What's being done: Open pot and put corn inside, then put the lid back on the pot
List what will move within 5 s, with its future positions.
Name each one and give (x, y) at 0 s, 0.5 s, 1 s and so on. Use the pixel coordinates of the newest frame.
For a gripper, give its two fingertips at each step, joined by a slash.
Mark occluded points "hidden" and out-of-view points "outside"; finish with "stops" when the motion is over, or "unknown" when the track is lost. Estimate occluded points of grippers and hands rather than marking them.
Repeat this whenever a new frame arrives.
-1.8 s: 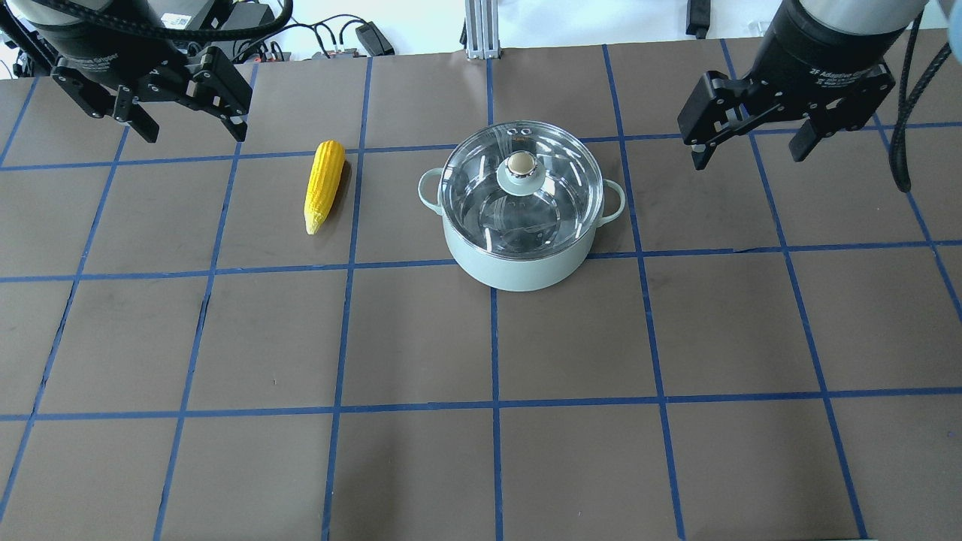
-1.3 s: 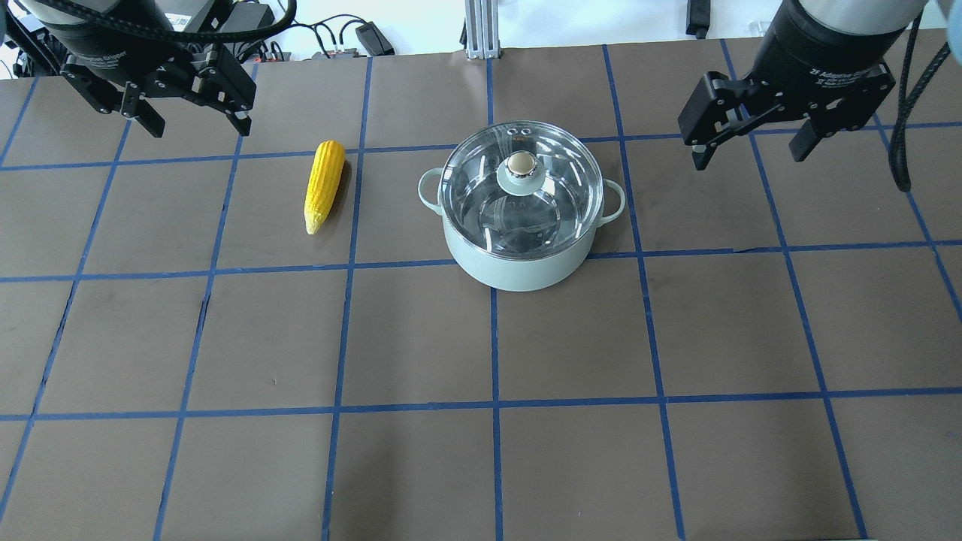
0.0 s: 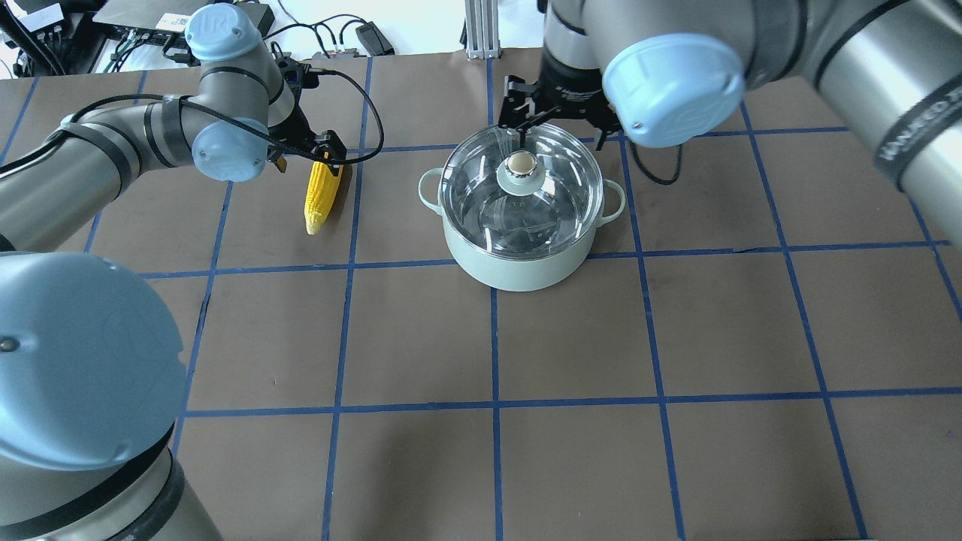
yellow corn cob: (323, 185) (323, 185) (319, 188) (305, 192) (291, 189) (313, 174) (376, 168) (446, 173) (466, 182) (486, 192) (499, 200)
glass pot lid: (522, 188) (522, 188) (522, 188) (520, 184) (545, 172) (612, 170) (683, 173) (738, 174) stops
robot's left gripper: (286, 167)/(334, 170) (300, 182)/(345, 184) (308, 185)/(332, 184) (313, 196)/(316, 195) (300, 197)/(304, 197) (324, 180)/(327, 180) (385, 161)/(389, 161) (458, 173)/(461, 173) (485, 186)/(489, 185) (497, 193)/(500, 193) (492, 196)/(507, 194)
robot's right gripper: (536, 142)/(606, 144) (487, 157)/(549, 159) (494, 163)/(550, 162) (507, 164)/(538, 164) (521, 136)/(557, 136) (593, 134)/(637, 131) (682, 136)/(728, 132) (722, 134)/(768, 132) stops

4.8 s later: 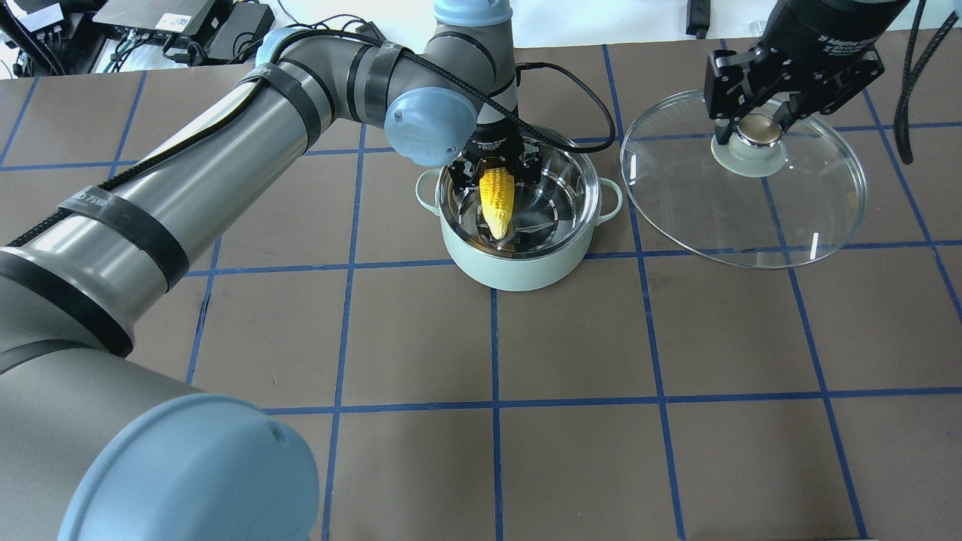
yellow corn cob: (498, 197) (501, 203) (516, 204) stops
glass pot lid: (744, 177) (744, 177) (746, 177) (747, 178) (729, 171) (584, 172) (524, 181) stops
robot's left gripper: (497, 195)/(501, 194) (480, 195)/(523, 191) (477, 190)/(531, 184) (454, 158)/(515, 151) (343, 105)/(407, 94) (230, 106)/(304, 99) (204, 129)/(282, 130) (192, 131)/(271, 134) stops
robot's right gripper: (726, 137)/(772, 135) (727, 138)/(773, 136) (727, 138)/(774, 135) (731, 139)/(777, 136) (716, 134)/(762, 131) (568, 137)/(606, 137) (511, 156)/(545, 156) stops

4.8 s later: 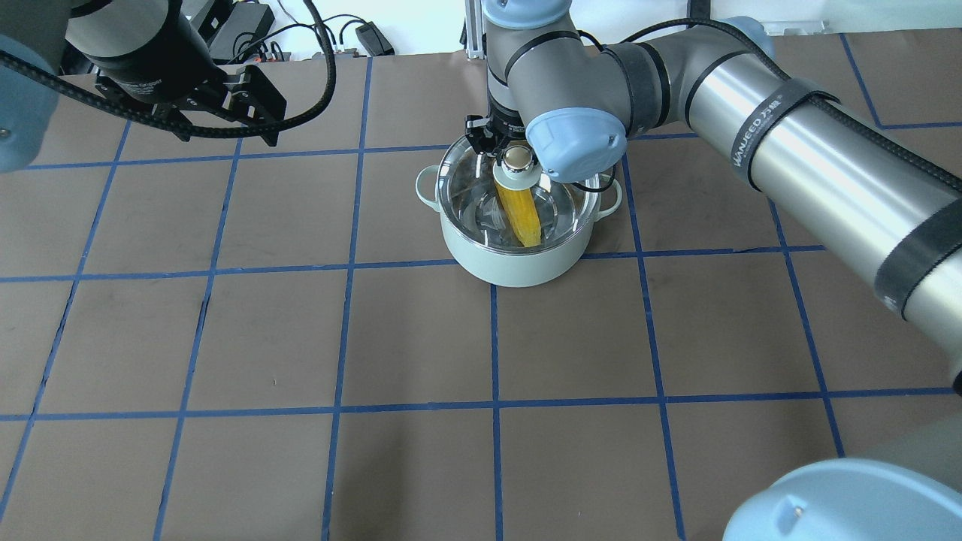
robot's right gripper: (509, 161)/(540, 160) (497, 160)/(555, 159) (496, 150)/(557, 149) (513, 133)/(578, 132) (627, 127)/(711, 124) (659, 161)/(752, 151) stops

